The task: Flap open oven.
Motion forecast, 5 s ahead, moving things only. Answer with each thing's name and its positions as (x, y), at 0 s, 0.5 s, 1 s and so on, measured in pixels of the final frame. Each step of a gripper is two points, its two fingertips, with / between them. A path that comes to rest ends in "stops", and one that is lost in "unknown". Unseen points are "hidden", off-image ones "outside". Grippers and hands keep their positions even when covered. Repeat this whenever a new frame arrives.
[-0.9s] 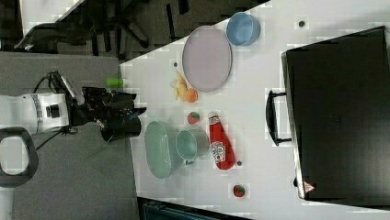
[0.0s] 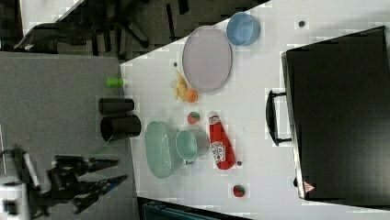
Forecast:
oven door with black handle: (287, 119) (287, 119) (287, 119) (287, 119) (287, 119) (287, 119) (285, 118) (280, 117) (276, 116) stops
robot gripper: (127, 177)/(118, 162) (160, 161)/(153, 151) (194, 145)/(188, 140) (241, 124)/(235, 123) (261, 123)/(253, 123) (280, 122)/(271, 124) (284, 121)/(275, 123) (274, 120)/(268, 122) (265, 119)/(261, 120) (260, 117)/(256, 118) (258, 115)/(254, 116)

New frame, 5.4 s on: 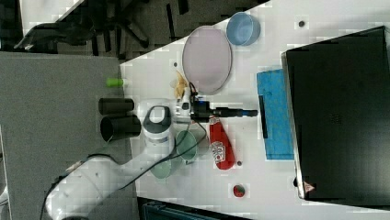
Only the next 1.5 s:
robot gripper: (257, 113)/(253, 114) (226, 110)/(221, 108) (194, 107)/(190, 103) (176, 105)/(172, 100)

